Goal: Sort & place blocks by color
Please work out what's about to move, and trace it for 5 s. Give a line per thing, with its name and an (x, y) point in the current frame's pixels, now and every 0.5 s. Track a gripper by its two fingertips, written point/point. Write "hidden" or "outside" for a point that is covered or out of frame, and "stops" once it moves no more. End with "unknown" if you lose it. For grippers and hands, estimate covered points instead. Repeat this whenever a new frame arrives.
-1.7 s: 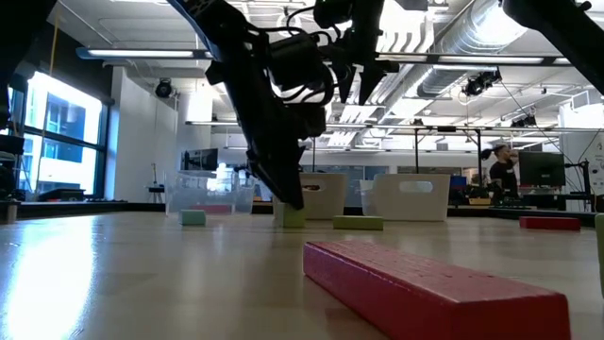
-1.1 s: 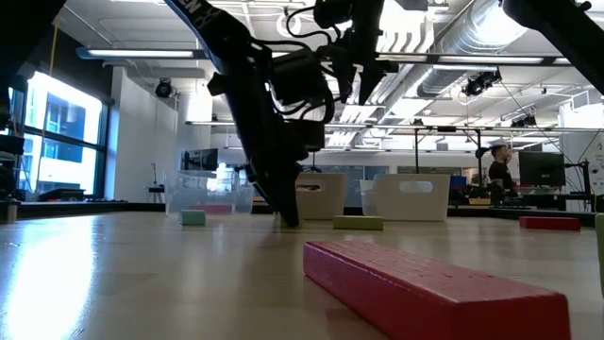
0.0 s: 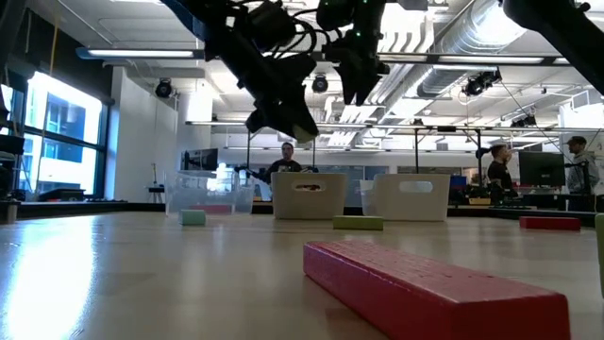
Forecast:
robot's left gripper: (308, 139)/(313, 134) (298, 167)/(304, 164) (296, 188)/(307, 183) (295, 178)/(308, 170) (268, 131)/(278, 124) (213, 95)/(218, 88) (172, 96)/(174, 86) (145, 94)/(142, 80) (111, 85)/(101, 65) (39, 57)/(24, 25) outside
robot's right gripper: (348, 106)/(358, 107) (348, 109)/(358, 109) (350, 110)/(360, 110) (350, 110)/(360, 111) (350, 107)/(360, 111) (347, 99)/(357, 104) (331, 71)/(342, 82) (332, 31)/(347, 49) (339, 7)/(357, 29) (332, 26)/(349, 43) (329, 40)/(344, 54)

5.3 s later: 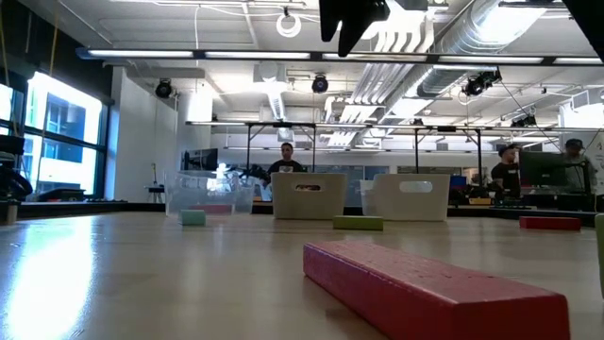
robot's left gripper: outside outside outside outside outside outside (22, 29)/outside (136, 20)/outside outside outside outside
robot's right gripper: (329, 43)/(343, 56) (330, 44)/(342, 57) (330, 44)/(342, 57) (329, 44)/(342, 57) (325, 43)/(338, 56) (326, 42)/(337, 56) (314, 16)/(316, 40) outside outside outside outside

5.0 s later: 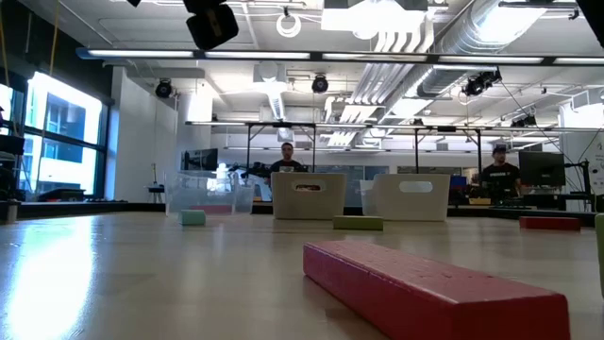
light blue block: hidden (243, 3) (292, 53) (340, 100) (373, 148) (394, 169) (408, 184) hidden hidden hidden hidden
robot's left gripper: outside (255, 3)/outside (262, 37)/(259, 14) (259, 62)/(259, 44) (256, 72)/(259, 56) (256, 73)/(259, 58) (254, 79)/(258, 66) (249, 88)/(253, 77) (247, 91)/(251, 83) stops
robot's right gripper: outside outside (296, 57)/(296, 58) (338, 99)/(339, 100) (374, 150)/(375, 150) (392, 172)/(393, 172) (400, 180)/(404, 182) (399, 151)/(406, 155) (393, 132)/(400, 137) (450, 127)/(456, 132) (518, 149)/(524, 152)

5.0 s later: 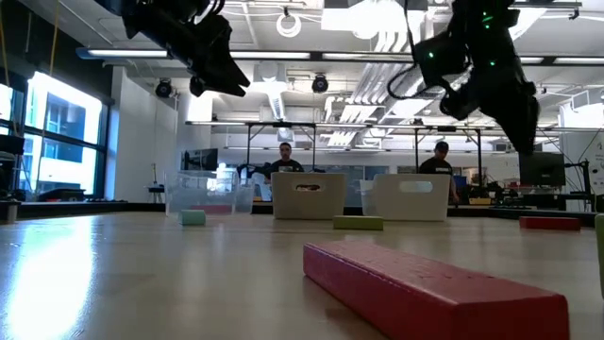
red block: (549, 224) (549, 224) (549, 224) (549, 224) (549, 224) (531, 215) (453, 169) (391, 131) hidden hidden hidden
robot's left gripper: (245, 94)/(248, 86) (244, 94)/(249, 86) (244, 94)/(249, 85) (244, 94)/(249, 85) (244, 94)/(249, 86) (244, 94)/(249, 86) (241, 98)/(245, 90) (243, 95)/(242, 89) (251, 71)/(243, 63) (273, 5)/outside outside
robot's right gripper: (523, 152)/(529, 154) (555, 185)/(551, 186) (544, 208)/(544, 206) (537, 213)/(539, 210) (564, 233)/(562, 227) (563, 228)/(564, 226) (468, 183)/(475, 185) (336, 84)/(342, 94) (307, 28)/(309, 43) outside outside

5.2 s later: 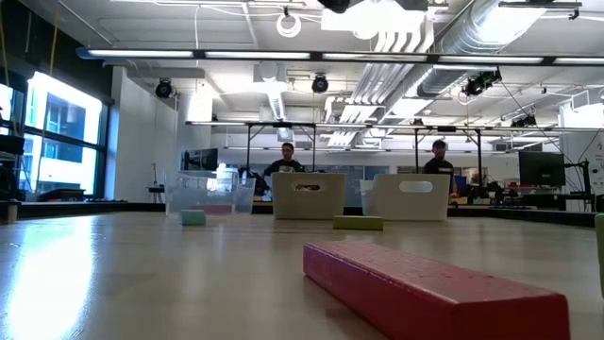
red block: hidden hidden hidden hidden hidden hidden (265, 44) (249, 84) (239, 118) (230, 147) (222, 176)
robot's left gripper: outside outside outside outside outside outside (264, 29)/(262, 26) (249, 82)/(249, 81) (229, 107)/(229, 107) (221, 159)/(222, 159) (220, 169)/(222, 168)
robot's right gripper: outside outside outside outside outside outside outside/(257, 16) (259, 17)/(265, 50) (265, 49)/(276, 76) (266, 56)/(279, 80) (268, 61)/(282, 86)

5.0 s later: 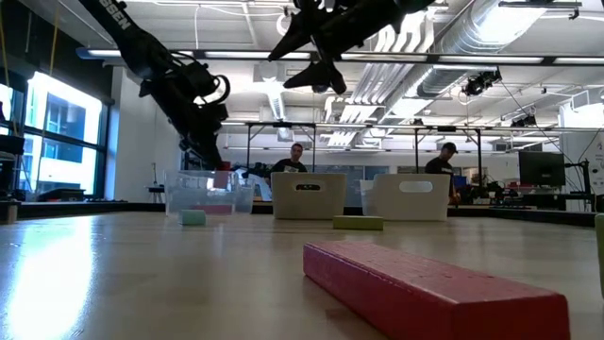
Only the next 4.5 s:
red block: (222, 176) (216, 183) (210, 190) (205, 195) stops
yellow-green block: (358, 223) (358, 223) (358, 223) (358, 223) (358, 223) (358, 223) (356, 222) (340, 207) (295, 153) (301, 133)
robot's left gripper: (220, 169)/(222, 168) (217, 170)/(222, 169) (222, 149)/(228, 146) (223, 116)/(227, 109) (216, 93)/(220, 82) (215, 93)/(218, 82) (214, 96)/(217, 87) (210, 99)/(213, 96) stops
robot's right gripper: (268, 61)/(282, 86) (276, 72)/(290, 96) (321, 108)/(335, 123) (360, 168)/(371, 176) (364, 201)/(369, 202) (367, 214)/(369, 213) (364, 234)/(367, 233) (359, 228)/(362, 229) (295, 155)/(301, 159) (298, 132)/(305, 134)

